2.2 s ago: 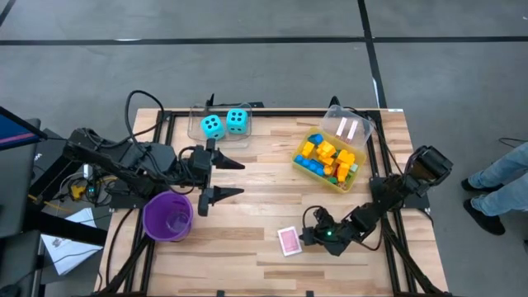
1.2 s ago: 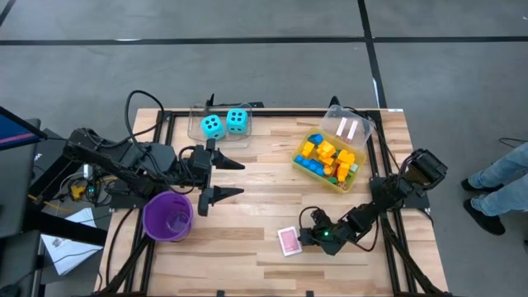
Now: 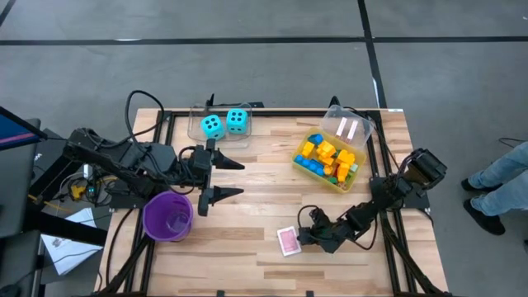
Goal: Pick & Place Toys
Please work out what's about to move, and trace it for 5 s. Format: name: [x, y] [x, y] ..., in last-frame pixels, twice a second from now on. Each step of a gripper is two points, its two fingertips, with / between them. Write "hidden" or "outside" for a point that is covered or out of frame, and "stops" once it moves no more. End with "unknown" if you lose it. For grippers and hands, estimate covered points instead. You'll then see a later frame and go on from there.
robot's left gripper: [245, 168]/[244, 190] [245, 168]/[244, 190] [245, 168]/[244, 190] [245, 169]/[244, 191] [245, 169]/[244, 191] [245, 169]/[244, 191] [240, 181]/[236, 203] [223, 185]/[217, 207] [217, 185]/[209, 207] [217, 186]/[209, 209] [215, 190]/[206, 213]
robot's right gripper: [297, 240]/[297, 240] [297, 239]/[297, 239] [298, 239]/[298, 239] [302, 238]/[302, 238] [300, 237]/[300, 237] [291, 239]/[291, 239] [290, 225]/[301, 225] [271, 241]/[289, 245] [278, 241]/[296, 244] [285, 234]/[304, 236] [278, 230]/[297, 232]

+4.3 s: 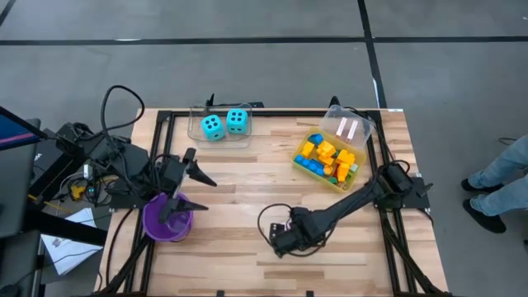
robot's right gripper: [283, 238]/[302, 240] [284, 230]/[302, 232] [276, 231]/[294, 234] [253, 232]/[270, 236] [274, 227]/[295, 236] [274, 239]/[295, 246] [275, 243]/[296, 248] [284, 236]/[305, 243] stops

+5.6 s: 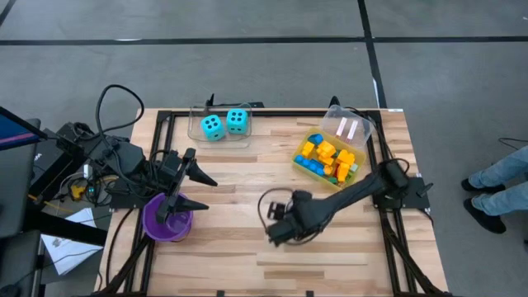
pink and white playing card box: [292, 217] [310, 154] [316, 134] [278, 162] [266, 209] [251, 227] [246, 220] [244, 220] [243, 216] [238, 210] [234, 215]
robot's left gripper: [217, 185]/[209, 207] [217, 185]/[209, 207] [216, 188]/[207, 211] [224, 165]/[225, 186] [243, 185]/[239, 207] [243, 209]/[233, 231] [244, 207]/[233, 229] [242, 212]/[239, 216] [241, 209]/[239, 214] [235, 200]/[233, 204] [219, 214]/[216, 218]
robot's right gripper: [282, 214]/[299, 219] [299, 159]/[317, 165] [302, 137]/[319, 144] [269, 166]/[280, 165] [267, 221]/[270, 215] [251, 236]/[250, 234] [247, 229]/[244, 227] [246, 225]/[243, 224] [243, 220]/[241, 219] stops

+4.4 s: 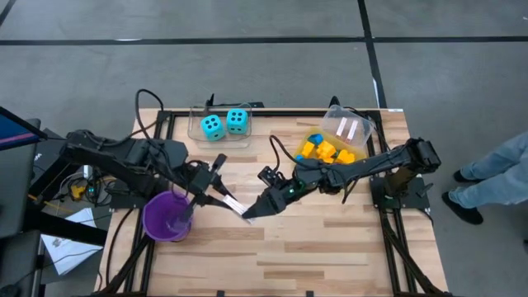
pink and white playing card box: [239, 210] [235, 214] [230, 218] [231, 218] [234, 215] [236, 212] [238, 207] [238, 204] [238, 204] [273, 176] [319, 138]
robot's left gripper: [237, 203]/[235, 207] [222, 210]/[219, 213] [225, 220]/[224, 223] [232, 209]/[230, 211] [233, 205]/[232, 207] [235, 206]/[234, 208] [238, 200]/[237, 202] [237, 195]/[237, 196] [236, 189]/[234, 193] [215, 170]/[210, 176] [204, 162]/[201, 168]
robot's right gripper: [243, 219]/[241, 220] [243, 220]/[242, 220] [239, 210]/[243, 209] [239, 210]/[240, 208] [238, 209]/[240, 207] [240, 211]/[245, 208] [242, 209]/[244, 208] [242, 207]/[243, 206] [241, 206]/[242, 206] [260, 185]/[262, 185] [320, 136]/[323, 137]

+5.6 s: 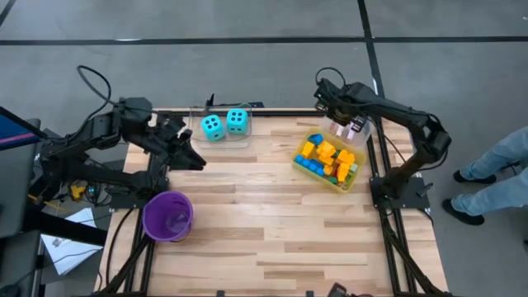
robot's left gripper: [206, 165]/[204, 168] [209, 163]/[207, 167] [211, 161]/[209, 164] [211, 161]/[209, 164] [211, 161]/[209, 164] [211, 161]/[209, 164] [213, 156]/[211, 161] [219, 156]/[219, 157] [195, 173]/[195, 173] [199, 187]/[199, 187] [205, 192]/[205, 192]
robot's right gripper: [335, 119]/[338, 120] [334, 117]/[337, 118] [333, 124]/[335, 125] [330, 124]/[333, 126] [328, 125]/[335, 129] [324, 112]/[334, 118] [309, 118]/[315, 118] [296, 155]/[297, 155] [297, 180]/[297, 180] [295, 192]/[295, 192] [284, 211]/[284, 211]

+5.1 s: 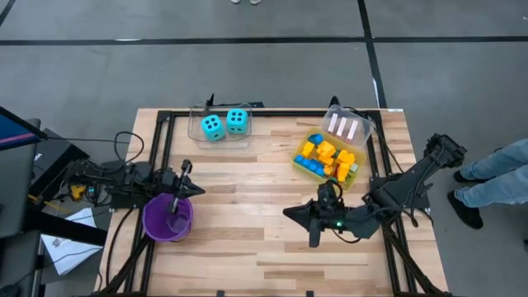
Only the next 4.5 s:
robot's right gripper: [284, 212]/[284, 212] [269, 202]/[269, 202] [246, 186]/[246, 186] [291, 190]/[291, 190] [323, 191]/[323, 191] [333, 193]/[333, 193] [333, 187]/[333, 187] stops

